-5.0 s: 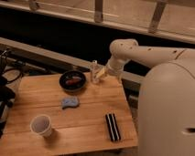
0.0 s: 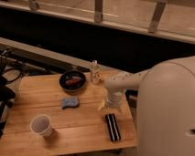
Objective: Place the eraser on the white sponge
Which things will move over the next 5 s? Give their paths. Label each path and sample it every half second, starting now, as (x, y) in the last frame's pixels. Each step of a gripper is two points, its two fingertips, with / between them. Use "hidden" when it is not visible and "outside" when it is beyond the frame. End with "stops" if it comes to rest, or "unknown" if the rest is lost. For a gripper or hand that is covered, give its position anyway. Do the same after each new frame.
black eraser with white stripes: (113, 127) (110, 125) (107, 123) (103, 121) (100, 118) (97, 116) (94, 114) (90, 112) (87, 109) (84, 107) (81, 105)
robot's right gripper: (100, 112)/(120, 113) (100, 115)/(120, 116) (101, 117)/(120, 118) (107, 119)/(114, 119) (106, 116)/(112, 116) (104, 112)/(110, 112) (99, 104)/(104, 103) (96, 102)/(101, 100) (86, 99)/(92, 97) (78, 99)/(84, 97) (74, 101)/(79, 98)

